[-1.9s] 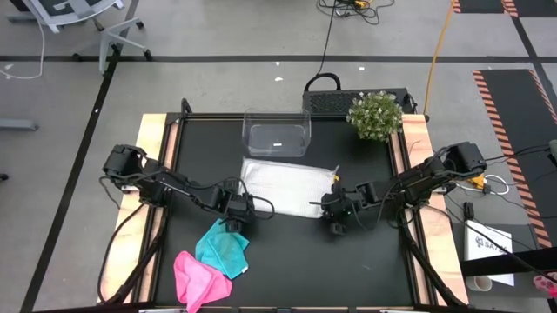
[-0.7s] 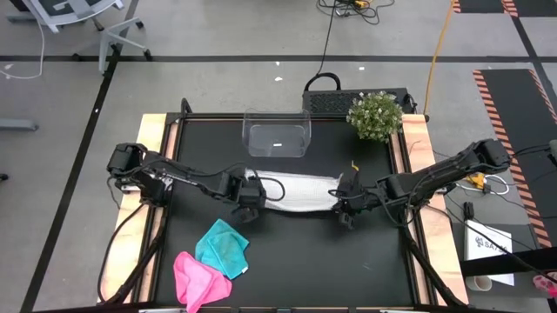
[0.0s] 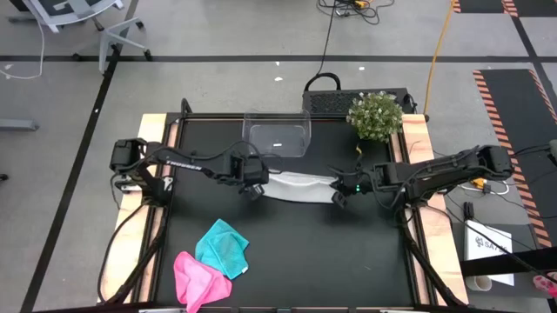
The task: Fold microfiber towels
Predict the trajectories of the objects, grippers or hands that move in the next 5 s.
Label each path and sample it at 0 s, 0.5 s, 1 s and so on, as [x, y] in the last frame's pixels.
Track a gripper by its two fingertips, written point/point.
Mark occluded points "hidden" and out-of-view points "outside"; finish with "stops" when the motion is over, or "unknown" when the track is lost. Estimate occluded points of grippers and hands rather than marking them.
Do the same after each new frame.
robot's left gripper: [251, 173]/[251, 173] [253, 175]/[253, 176] [251, 169]/[252, 172] [249, 165]/[251, 170] [252, 162]/[256, 168] [248, 173]/[251, 179] [246, 178]/[249, 184] [247, 190]/[250, 196] stops
robot's right gripper: [330, 186]/[330, 186] [334, 186]/[334, 186] [331, 187]/[331, 186] [331, 181]/[333, 178] [325, 180]/[326, 177] [322, 194]/[323, 193] [320, 198]/[320, 197] [332, 203]/[332, 202] [330, 200]/[331, 198] [334, 196]/[340, 192] [331, 197]/[337, 192]

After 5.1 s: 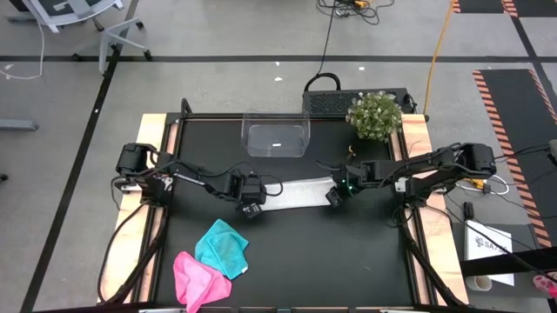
robot's left gripper: [248, 191]/[252, 197] [247, 191]/[251, 197] [257, 190]/[261, 196] [252, 200]/[255, 206] [264, 199]/[267, 205] [268, 190]/[271, 196] [270, 189]/[273, 195] [263, 180]/[266, 187] [257, 189]/[260, 195] [272, 192]/[275, 198] [262, 187]/[265, 193]
robot's right gripper: [330, 197]/[336, 192] [332, 194]/[333, 193] [333, 194]/[333, 194] [336, 194]/[336, 194] [343, 188]/[343, 188] [320, 181]/[320, 181] [291, 190]/[291, 190] [289, 190]/[289, 190] [289, 190]/[289, 190] [290, 192]/[290, 192] [295, 191]/[295, 191]

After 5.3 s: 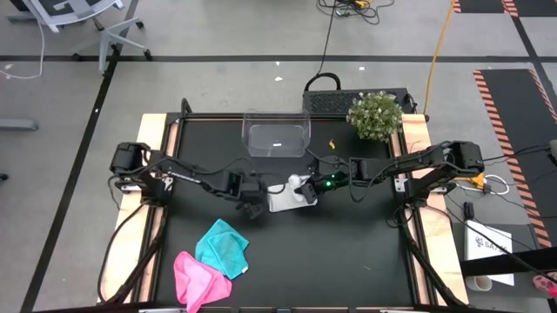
white microfiber towel: [290, 194] [289, 194] [284, 195] [287, 194] [289, 193] [290, 194] [285, 198] [273, 198] [273, 198] [274, 195] [276, 192]
robot's left gripper: [252, 190]/[255, 196] [245, 192]/[248, 199] [251, 196]/[254, 202] [258, 198]/[261, 205] [271, 195]/[274, 201] [271, 195]/[274, 201] [265, 197]/[268, 203] [253, 192]/[252, 200] [255, 211]/[251, 217] [260, 203]/[256, 209] [253, 195]/[253, 195]
robot's right gripper: [295, 191]/[295, 191] [289, 193]/[289, 193] [288, 192]/[288, 192] [289, 192]/[289, 192] [294, 191]/[294, 191] [289, 192]/[291, 190] [295, 197]/[297, 195] [296, 199]/[297, 196] stops

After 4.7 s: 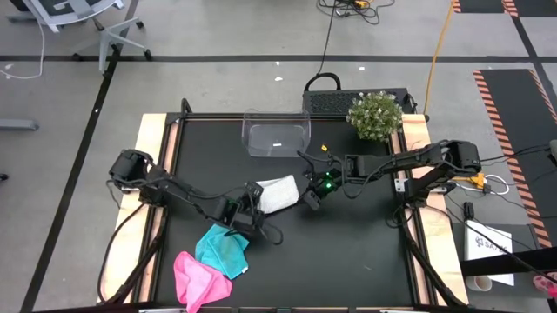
white microfiber towel: [275, 194] [277, 190] [278, 190] [280, 190] [284, 194] [289, 196] stops
robot's left gripper: [260, 196]/[258, 200] [254, 190]/[253, 192] [256, 184]/[255, 188] [256, 185]/[255, 189] [242, 183]/[242, 187] [280, 188]/[281, 193] [286, 197]/[287, 201] [283, 192]/[284, 196] stops
robot's right gripper: [297, 203]/[298, 201] [297, 203]/[298, 201] [290, 193]/[290, 193] [291, 200]/[291, 200] [304, 206]/[304, 206] [301, 198]/[301, 198] [301, 190]/[301, 190] [302, 185]/[302, 185] [310, 187]/[310, 187] [301, 197]/[301, 197] [305, 211]/[305, 211]

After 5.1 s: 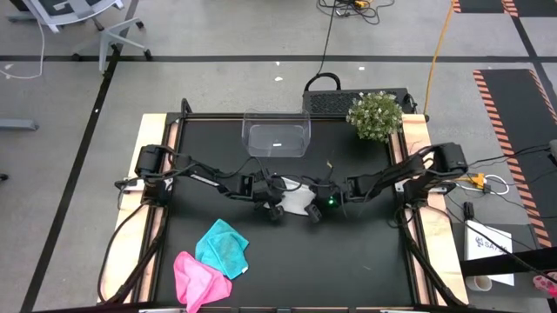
robot's left gripper: [281, 193]/[283, 196] [281, 192]/[282, 196] [281, 192]/[282, 196] [281, 193]/[282, 196] [281, 193]/[282, 196] [266, 183]/[269, 186] [250, 188]/[261, 194] [255, 196]/[266, 199] [259, 196]/[270, 198] [260, 200]/[270, 203] [256, 200]/[266, 202]
robot's right gripper: [307, 211]/[307, 211] [316, 209]/[316, 209] [309, 209]/[314, 206] [302, 201]/[308, 198] [303, 200]/[304, 200] stops

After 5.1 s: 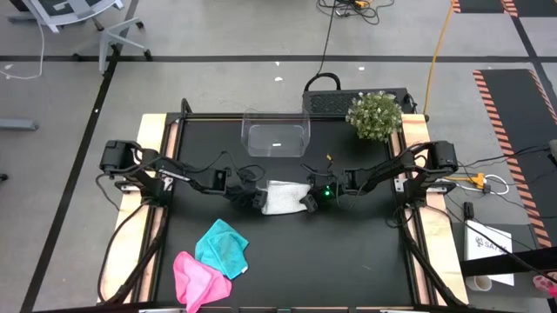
white microfiber towel: [285, 197] [286, 197] [286, 198] [285, 198] [285, 198] [284, 196] [284, 183] [282, 153] [279, 128] stops
robot's left gripper: [256, 200]/[266, 203] [262, 201]/[272, 204] [260, 200]/[270, 202] [261, 195]/[271, 198] [263, 197]/[273, 200] [267, 196]/[268, 197] [275, 188]/[275, 188] [270, 144]/[270, 145] [259, 118]/[259, 118] [263, 131]/[264, 132] [264, 131]/[265, 131]
robot's right gripper: [301, 203]/[301, 203] [301, 203]/[301, 203] [301, 203]/[301, 203] [300, 203]/[301, 203] [300, 202]/[300, 202] [299, 201]/[300, 201] [293, 195]/[294, 195] [291, 152]/[291, 151] [291, 126]/[292, 125] [289, 128]/[289, 128] [293, 132]/[294, 131]

